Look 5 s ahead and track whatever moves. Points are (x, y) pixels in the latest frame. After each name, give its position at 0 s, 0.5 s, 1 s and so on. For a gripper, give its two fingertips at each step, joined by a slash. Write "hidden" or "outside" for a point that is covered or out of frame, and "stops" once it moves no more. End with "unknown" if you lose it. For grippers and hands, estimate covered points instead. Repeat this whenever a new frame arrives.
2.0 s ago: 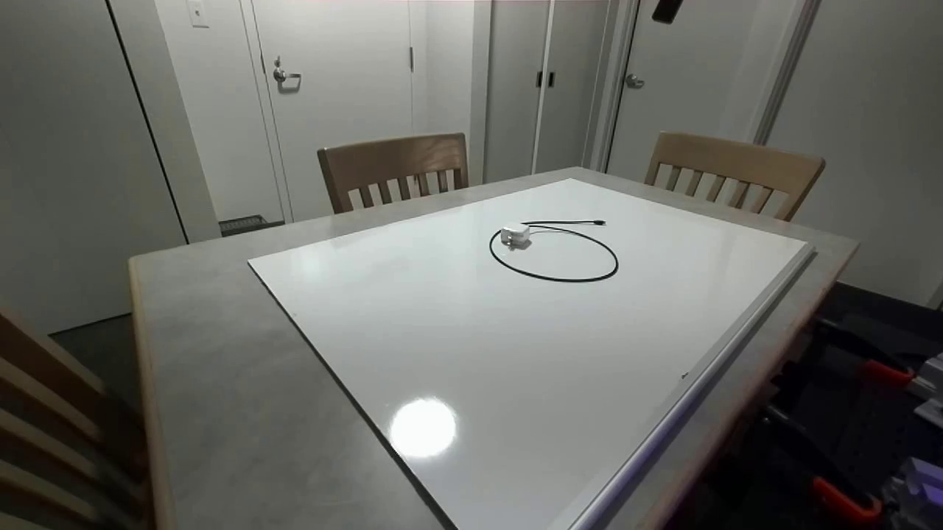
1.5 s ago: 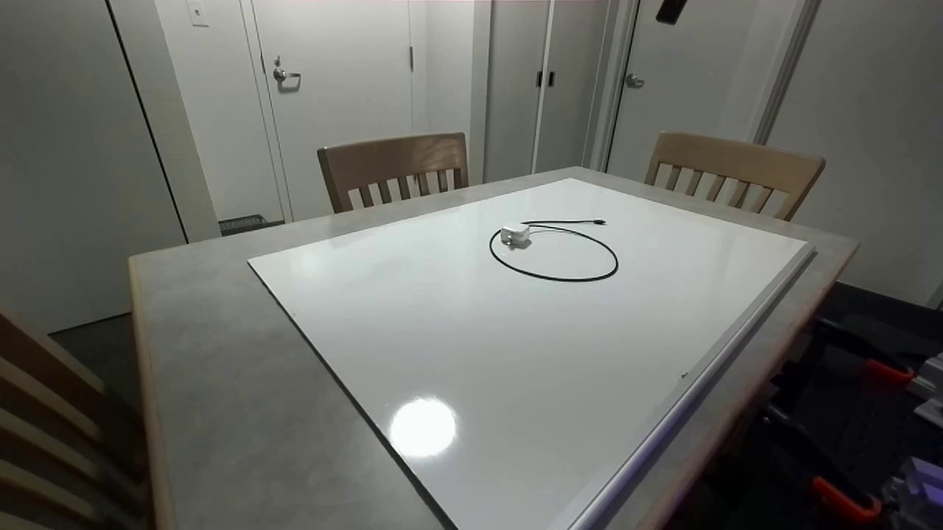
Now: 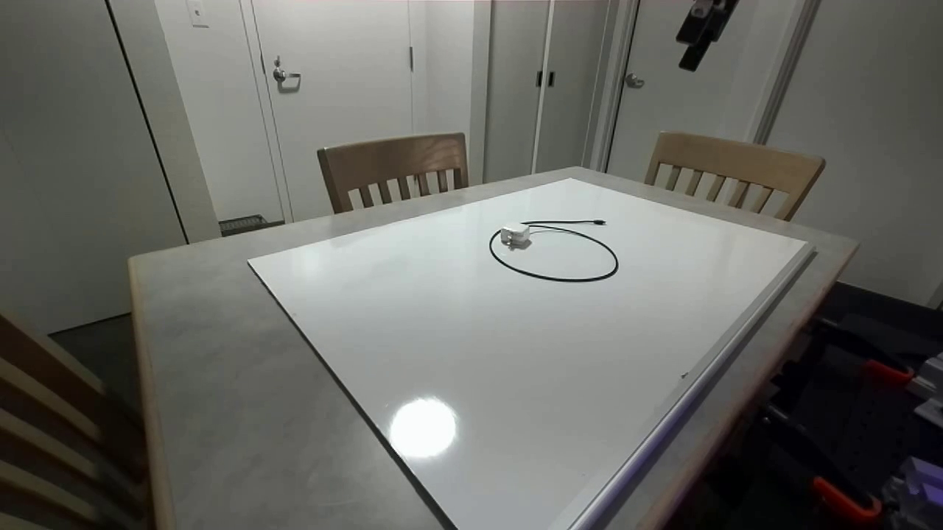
gripper: (686, 67)/(686, 44) (690, 86)/(685, 74) (659, 109)/(660, 106) (656, 109)/(656, 107) (647, 131)/(653, 134) (641, 155)/(654, 163) (637, 158)/(650, 167) (635, 160)/(649, 172) (629, 173)/(645, 190) (622, 183)/(643, 202) (601, 182)/(621, 200)

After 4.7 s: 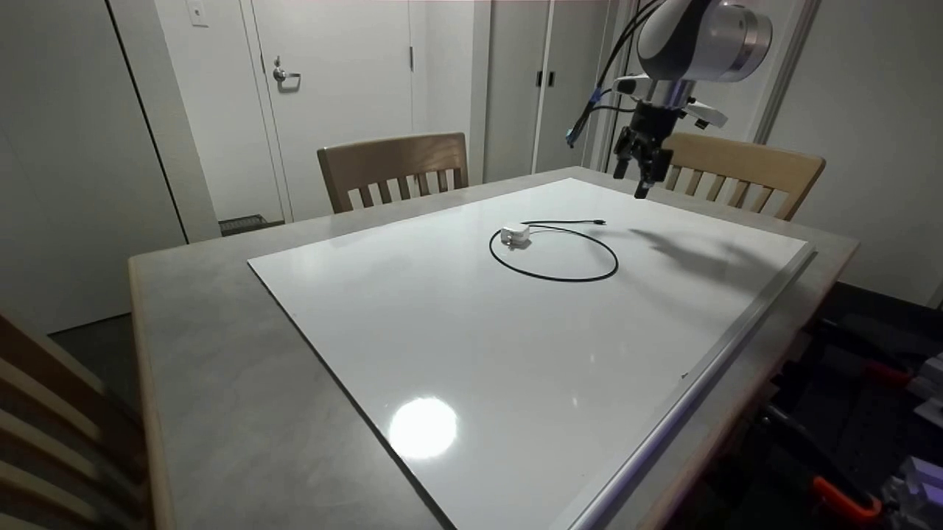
gripper: (618, 179)/(639, 197) (595, 187)/(615, 205) (603, 200)/(623, 216) (598, 207)/(617, 223) (598, 214)/(617, 228) (599, 217)/(619, 231) (601, 215)/(621, 229) (596, 216)/(615, 230) (591, 218)/(607, 230) (594, 220)/(600, 225) (595, 220)/(596, 221)

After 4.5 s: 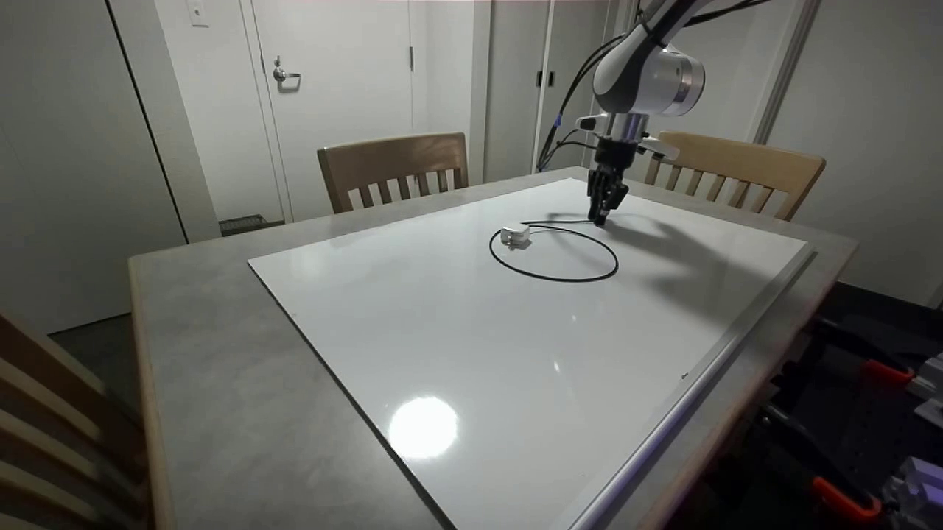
black charging cable: (554, 249) (552, 246) (551, 243) (549, 241) (548, 241) (547, 239) (541, 237) (536, 241) stops
gripper: (593, 220)/(600, 225) (595, 220)/(596, 221) (584, 206)/(586, 207) (573, 200)/(574, 201) (573, 200)/(574, 201) (566, 190)/(567, 191) (543, 183)/(544, 184) (519, 192)/(521, 193) (507, 181)/(509, 182) stops

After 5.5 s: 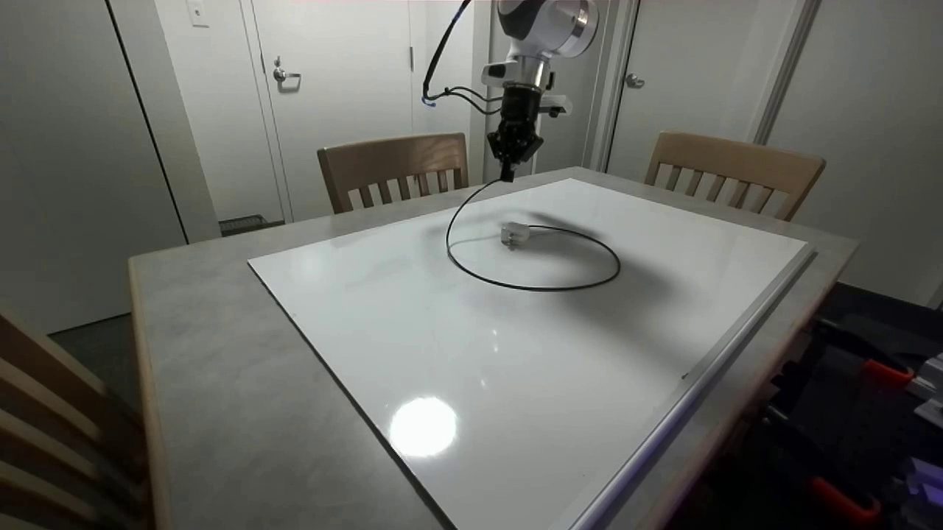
black charging cable: (532, 241) (532, 248) (534, 254) (536, 259) (529, 261) (522, 265) (521, 267) (519, 269) (518, 273) stops
gripper: (506, 183)/(508, 183) (495, 186)/(498, 186) (487, 195)/(490, 195) (484, 196)/(486, 196) (457, 197)/(460, 196) (433, 202)/(436, 202) (427, 204)/(430, 204) (426, 205)/(429, 204) (411, 210)/(415, 209) (408, 218)/(412, 217) (399, 219)/(403, 218)

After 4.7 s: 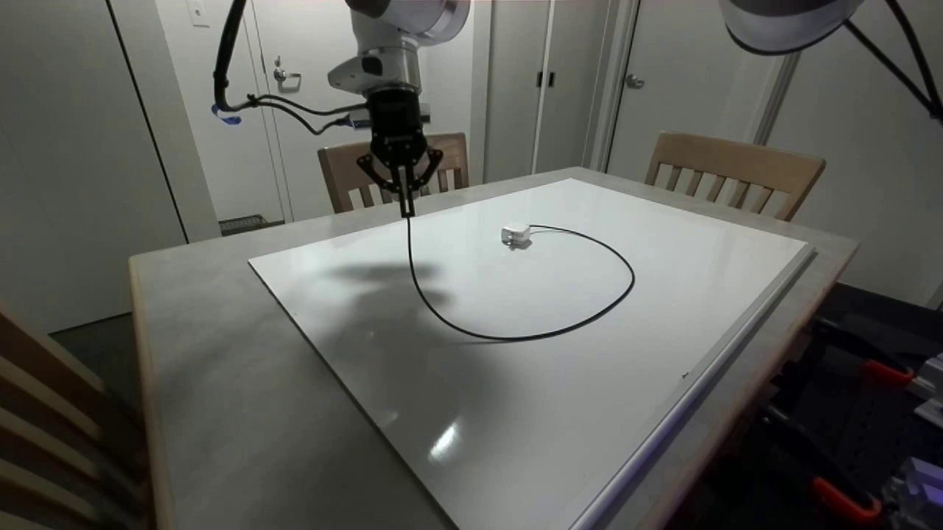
black charging cable: (520, 283) (514, 278) (514, 275) (513, 276) (510, 284) (507, 283) (506, 283) (505, 283) (488, 282) (477, 282) (470, 285)
gripper: (407, 220)/(411, 219) (389, 213)/(393, 213) (390, 211)/(394, 210) (389, 212)/(393, 212) (378, 226)/(382, 226) (372, 227)/(375, 226) (372, 227)/(375, 226) (368, 227)/(372, 226) (316, 232)/(320, 231) (303, 236)/(307, 235) (277, 248)/(281, 247)

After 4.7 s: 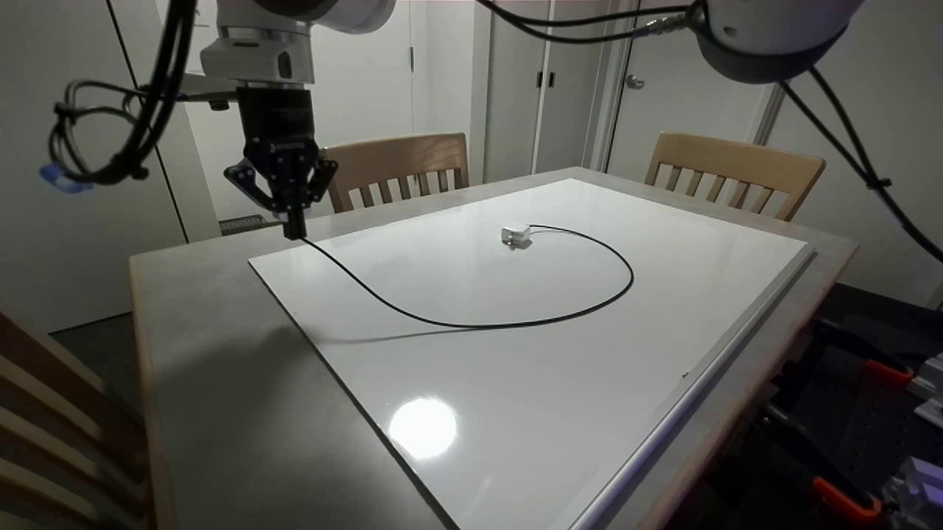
black charging cable: (474, 283) (466, 287) (458, 291) stops
gripper: (293, 239)/(297, 238) (265, 258)/(269, 257) (247, 286)/(252, 284) (244, 287)/(275, 275) (263, 263)/(321, 243) (292, 246)/(353, 229) (298, 249)/(360, 230) (356, 251)/(414, 227) (372, 249)/(430, 227) (373, 251)/(431, 228) (402, 245)/(452, 227)

